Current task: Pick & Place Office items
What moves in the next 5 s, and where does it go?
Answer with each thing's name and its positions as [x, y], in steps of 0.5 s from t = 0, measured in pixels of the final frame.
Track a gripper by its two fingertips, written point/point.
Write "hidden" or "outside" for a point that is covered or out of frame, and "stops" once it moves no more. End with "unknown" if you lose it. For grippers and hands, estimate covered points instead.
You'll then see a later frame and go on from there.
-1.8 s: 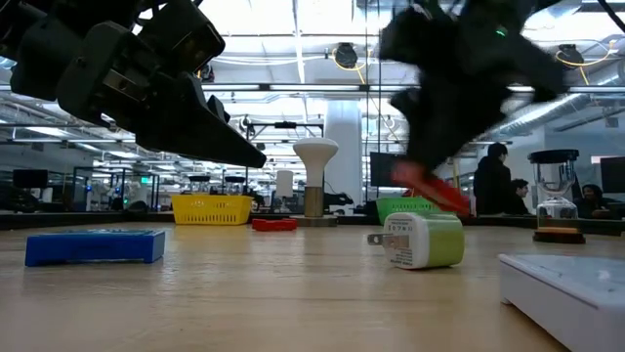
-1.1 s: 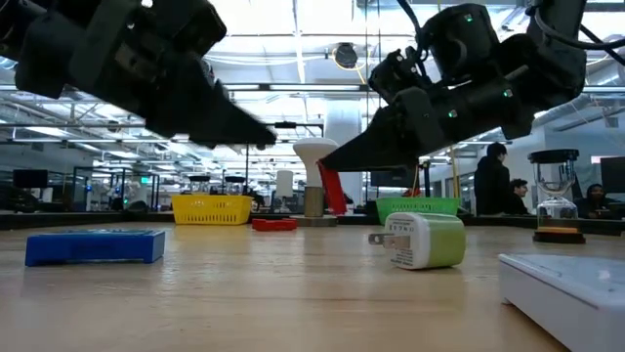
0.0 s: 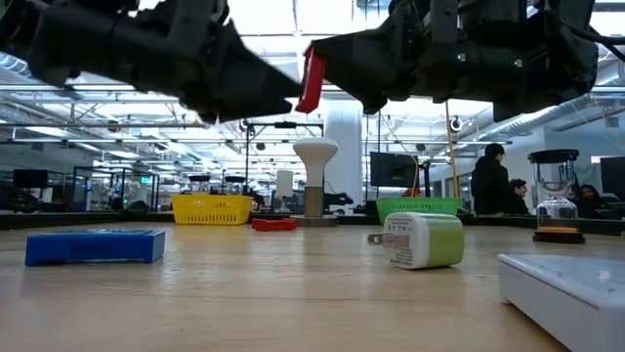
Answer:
red rectangular block: [311, 78] [311, 68] [298, 120] [274, 208] [303, 215] [306, 235] [306, 235] [306, 235] [305, 234] [303, 230] [308, 228]
robot's left gripper: [291, 104]/[298, 89] [315, 95]/[328, 83] [292, 132]/[294, 131] [265, 237]/[266, 237] [286, 237]/[289, 240] [251, 202]/[247, 205] [217, 125]/[216, 124] [210, 131]/[209, 129] stops
robot's right gripper: [316, 46]/[311, 62] [317, 34]/[312, 51] [317, 60]/[316, 77] [355, 98]/[355, 105] [357, 103]/[357, 108] [381, 107]/[381, 111] [384, 118]/[384, 118] [345, 184]/[345, 185] [312, 199]/[312, 201] [305, 232]/[304, 230] [311, 242]/[312, 238]

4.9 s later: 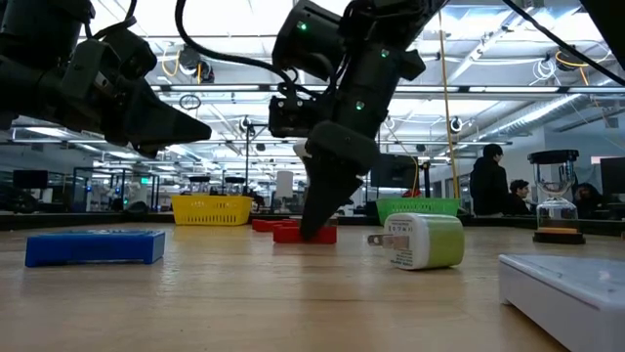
red rectangular block: [305, 235] [322, 203] [488, 95] hidden hidden hidden hidden hidden hidden hidden hidden
robot's left gripper: [210, 131]/[209, 130] [210, 131]/[209, 130] [210, 131]/[209, 130] [210, 131]/[209, 130] [210, 132]/[209, 130] [210, 131]/[209, 130] [210, 131]/[209, 129] [212, 130]/[211, 128] [234, 110]/[232, 108] [236, 121]/[234, 119] [213, 142]/[210, 140]
robot's right gripper: [306, 237]/[307, 233] [316, 240]/[318, 238] [463, 72]/[465, 87] outside outside outside outside outside outside [482, 55]/[482, 55] [425, 89]/[425, 89]

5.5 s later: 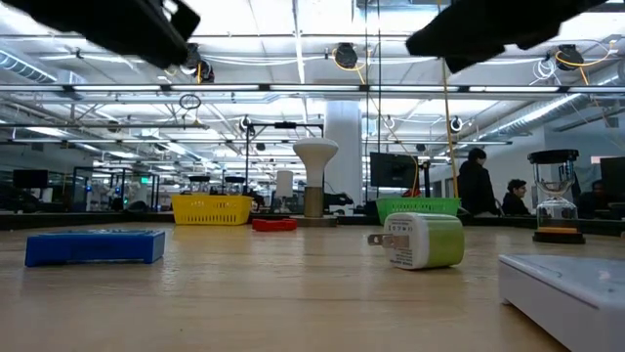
purple and white USB charger: hidden hidden hidden hidden hidden hidden hidden [141, 157] [307, 128] [312, 167] [307, 172]
robot's left gripper: [178, 58]/[170, 54] [95, 30]/[81, 24] [15, 27]/outside outside outside outside outside [185, 147]/[159, 147] [296, 118]/[295, 113] [304, 166]/[307, 164] [295, 169]/[301, 169]
robot's right gripper: [412, 42]/[412, 42] outside outside [367, 0]/[367, 0] [381, 30]/[381, 30] [379, 32]/[379, 32] [379, 32]/[379, 32] [379, 33]/[379, 33] [363, 78]/[362, 78] [355, 119]/[358, 124] [335, 134]/[349, 159]

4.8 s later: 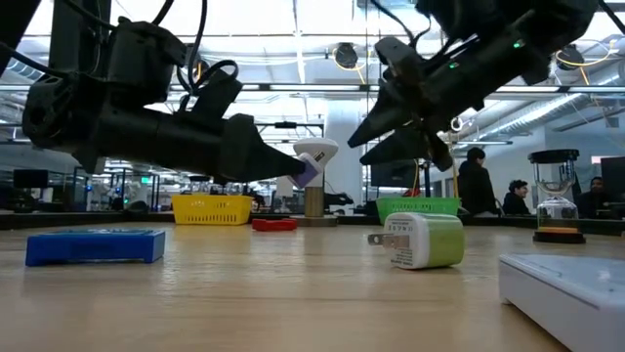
purple and white USB charger: [306, 170] [309, 176] [344, 174] [379, 172] hidden hidden hidden hidden hidden [488, 223] [488, 223]
robot's left gripper: [297, 167]/[302, 167] [300, 172]/[307, 174] [305, 176]/[312, 180] [282, 149]/[294, 155] [259, 151]/[263, 151] [260, 152]/[264, 152] [260, 156]/[263, 156] stops
robot's right gripper: [350, 144]/[360, 160] [312, 155]/[329, 185] [292, 174]/[302, 189] [337, 176]/[346, 186] [399, 216]/[407, 216] [402, 228]/[412, 226] [397, 153]/[407, 159] [418, 162]/[420, 163] [398, 192]/[410, 195] [410, 228]/[421, 227] [454, 181]/[464, 179]

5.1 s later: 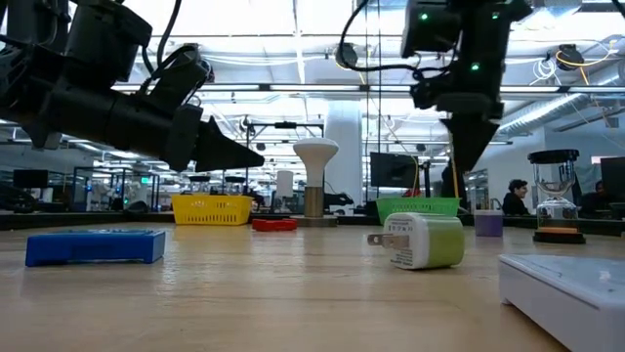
purple and white USB charger: [488, 223] [488, 223] [487, 222] [486, 222] [485, 222] [482, 222] [458, 193] [439, 181] [436, 197] [436, 201] hidden
robot's right gripper: [462, 172]/[469, 169] [492, 211]/[484, 204] [482, 212]/[478, 208] [481, 212]/[477, 208] [481, 212]/[476, 208] [484, 226]/[480, 221] [434, 169]/[442, 169] [423, 187]/[434, 188] [430, 202]/[442, 201] [431, 209]/[443, 208] [428, 209]/[444, 207]

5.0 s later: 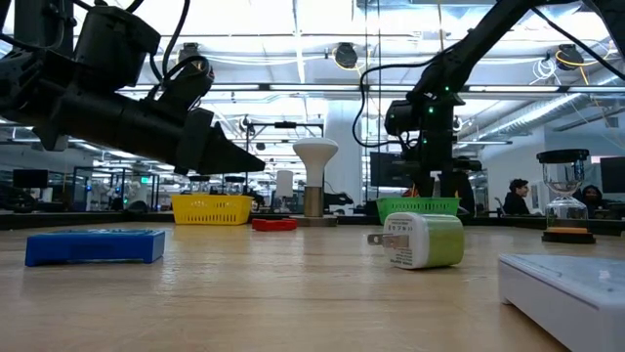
blue rectangular block: [96, 247] [96, 247] [96, 247] [96, 247] [96, 247] [111, 247] [87, 251] [80, 251] [90, 249] [173, 201] [258, 43]
robot's left gripper: [260, 166]/[264, 166] [260, 168]/[264, 167] [237, 128]/[237, 128] [179, 139]/[178, 138] [105, 181]/[69, 172] [108, 236]/[59, 246] [105, 229]/[74, 232] [129, 212]/[77, 217] [105, 244]/[59, 261] [176, 203]/[154, 211] [262, 65]/[248, 46]
robot's right gripper: [428, 209]/[444, 207] [417, 173]/[422, 173] [390, 153]/[390, 153] [383, 145]/[383, 145] [373, 136]/[373, 136] [370, 131]/[370, 131] [370, 131]/[370, 131] [370, 131]/[370, 131] [369, 131]/[370, 131] [368, 126]/[368, 127] [347, 117]/[348, 118]

